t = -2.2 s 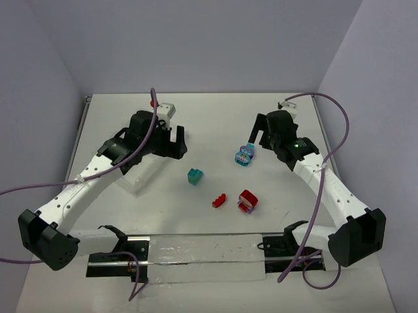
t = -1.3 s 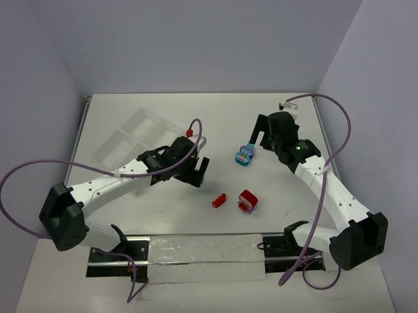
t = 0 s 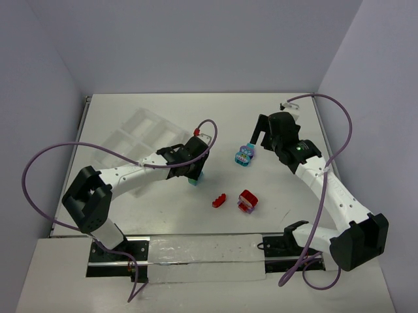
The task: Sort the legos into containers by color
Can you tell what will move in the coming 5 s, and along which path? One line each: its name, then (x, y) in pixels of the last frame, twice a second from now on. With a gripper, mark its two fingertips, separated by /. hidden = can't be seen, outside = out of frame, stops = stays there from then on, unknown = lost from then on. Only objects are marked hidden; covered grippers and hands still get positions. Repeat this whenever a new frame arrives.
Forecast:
small teal brick: hidden hidden hidden hidden hidden (198, 125) (198, 125) (198, 127) (199, 128) (194, 128) (175, 125)
small green brick: (193, 178) (193, 178) (193, 178) (198, 164) (201, 145) (204, 128) (204, 129) (204, 130) (204, 131) (204, 134) (211, 138)
long green brick: (195, 178) (196, 178) (196, 178) (202, 164) (207, 145) (211, 129) (211, 129) (211, 130) (211, 132) (212, 134) (217, 138)
long teal brick: (197, 178) (197, 178) (198, 179) (205, 165) (212, 145) (218, 127) (218, 128) (218, 129) (218, 130) (218, 133) (224, 137)
robot's left gripper: (189, 170)/(197, 174) (187, 171)/(201, 177) (191, 173)/(197, 176) (191, 148)/(197, 149) (197, 128)/(199, 127) (199, 126)/(199, 125) (199, 127)/(199, 126) (199, 127)/(199, 126) (199, 128)/(199, 128) (198, 131)/(199, 130) (172, 120)/(174, 118)
robot's right gripper: (255, 136)/(277, 142) (255, 136)/(277, 143) (255, 137)/(277, 143) (245, 138)/(267, 141) (223, 135)/(237, 131) (213, 131)/(222, 129) (208, 131)/(213, 130) (205, 132)/(209, 131) (204, 130)/(207, 130) (204, 132)/(206, 132) (213, 138)/(217, 138)

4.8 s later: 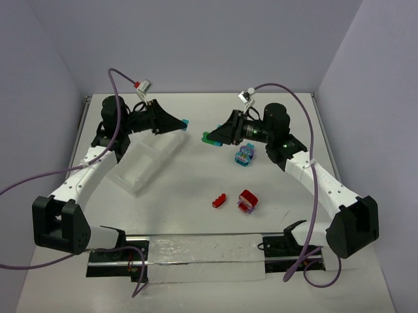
small teal brick: (184, 125) (158, 127) (136, 130) (122, 139) (116, 152) (112, 162) (112, 162) hidden hidden hidden hidden
small green brick: (206, 137) (220, 139) (229, 140) (228, 140) (227, 140) (225, 141) (214, 141) (207, 137) stops
long green brick: (213, 137) (226, 140) (234, 141) (234, 141) (233, 141) (231, 142) (220, 141) (214, 137) stops
long teal brick: (219, 136) (232, 139) (240, 141) (239, 141) (239, 141) (237, 142) (226, 140) (221, 135) stops
robot's left gripper: (184, 125)/(186, 124) (149, 119)/(154, 116) (133, 130)/(138, 127) (116, 142)/(122, 139) (107, 147)/(124, 137) (112, 123)/(129, 115) (173, 131)/(179, 129) (192, 132)/(194, 131) (203, 138)/(202, 140) (206, 135)/(203, 137) (209, 139)/(207, 140)
robot's right gripper: (207, 136)/(210, 135) (224, 139)/(231, 139) (228, 138)/(235, 138) (228, 138)/(235, 139) (228, 139)/(235, 139) (225, 140)/(231, 140) (214, 140)/(219, 139) (208, 135)/(211, 134) stops

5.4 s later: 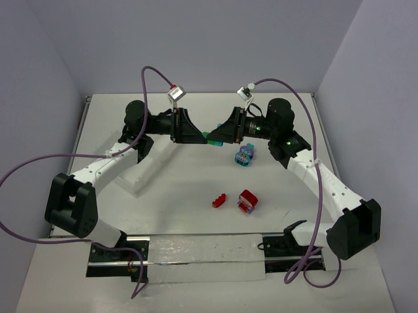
small green brick: (206, 137) (176, 125) (141, 122) (131, 125) (133, 129) (135, 133) stops
long green brick: (213, 137) (218, 139) (222, 142) (223, 143) (223, 143) (222, 140) (221, 139) (219, 148) (219, 168) (221, 169) (222, 169)
long teal brick: (219, 135) (224, 138) (227, 140) (229, 141) (229, 142) (228, 139) (226, 138) (223, 147) (221, 166) stops
robot's left gripper: (208, 140)/(207, 140) (183, 130)/(182, 130) (135, 127)/(139, 123) (131, 124)/(135, 120) (125, 125)/(141, 113) (143, 104)/(158, 95) (186, 129)/(193, 129) (179, 126)/(190, 127) (171, 125)/(185, 126) stops
robot's right gripper: (207, 136)/(209, 135) (212, 138)/(215, 138) (218, 140)/(223, 140) (219, 141)/(224, 141) (219, 142)/(224, 142) (217, 139)/(222, 139) (212, 136)/(217, 136) (214, 147)/(221, 148) (213, 170)/(220, 171) (213, 169)/(227, 170) (215, 164)/(230, 164)

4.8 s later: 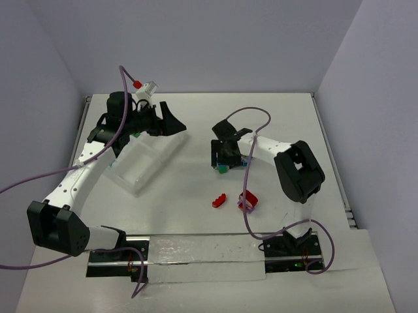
long green brick: (222, 169) (222, 169) (221, 168) (219, 167) (214, 153) (211, 140) (211, 135) (211, 131) (210, 127) stops
long teal brick: (222, 164) (222, 164) (221, 164) (219, 163) (215, 149) (213, 135) (213, 130) (213, 125) (213, 121) stops
robot's left gripper: (172, 126)/(186, 127) (173, 127)/(186, 127) (173, 127)/(186, 127) (173, 128)/(186, 128) (175, 141)/(187, 145) (187, 135)/(199, 144) (195, 135)/(207, 144) (189, 128)/(195, 127) (199, 129)/(194, 124) (205, 127)/(202, 124) (210, 125)/(208, 123)
robot's right gripper: (214, 167)/(230, 167) (214, 162)/(229, 161) (215, 167)/(224, 166) (216, 166)/(224, 165) (216, 139)/(221, 142) (212, 136)/(216, 140) (213, 135)/(216, 139) (214, 129)/(217, 133) (214, 124)/(216, 127) stops

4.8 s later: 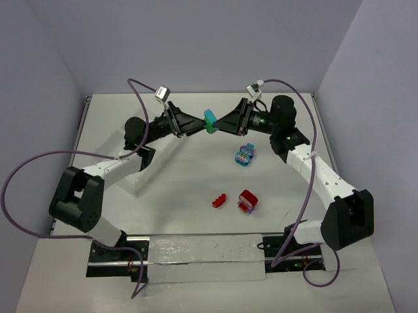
long green brick: (210, 126) (209, 125) (208, 130) (176, 126) (144, 122) (140, 123) (145, 127) (141, 131) (141, 131) (141, 131) hidden
long teal brick: (212, 119) (211, 118) (213, 123) (226, 128) (238, 133) (240, 139) (234, 139) (199, 142) (195, 140) stops
robot's left gripper: (208, 124)/(206, 121) (210, 125)/(209, 124) (210, 129)/(209, 128) (187, 126)/(188, 125) (139, 113)/(145, 110) (133, 117)/(139, 114) (128, 123)/(144, 116) (128, 109)/(145, 101) (172, 136)/(182, 125) (182, 141)/(190, 128) (186, 140)/(193, 128)
robot's right gripper: (213, 123)/(215, 126) (213, 123)/(215, 125) (216, 126)/(217, 128) (223, 120)/(225, 123) (236, 131)/(242, 134) (238, 142)/(244, 145) (235, 141)/(242, 144) (202, 146)/(208, 146) (195, 145)/(202, 144) stops

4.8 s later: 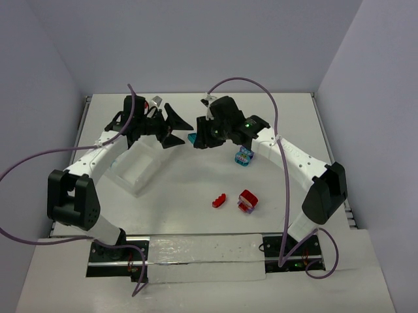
long teal brick: (194, 140) (194, 140) (183, 140) (130, 141) (101, 145) (112, 147) (123, 145) (123, 145) hidden hidden (123, 145)
robot's left gripper: (185, 141)/(193, 128) (192, 141)/(197, 133) (192, 135)/(194, 132) (127, 131)/(130, 127) (94, 144)/(97, 140) (96, 152)/(106, 138) (117, 123)/(134, 113) (164, 120)/(181, 115) (182, 133)/(198, 133) (207, 182)/(223, 191) (212, 191)/(224, 200)
robot's right gripper: (195, 145)/(202, 144) (194, 145)/(201, 143) (189, 146)/(207, 142) (208, 136)/(229, 132) (218, 137)/(239, 136) (217, 138)/(238, 137) (224, 138)/(244, 139) (241, 161)/(260, 166) (233, 177)/(252, 178) (241, 161)/(261, 165) (251, 151)/(271, 158)

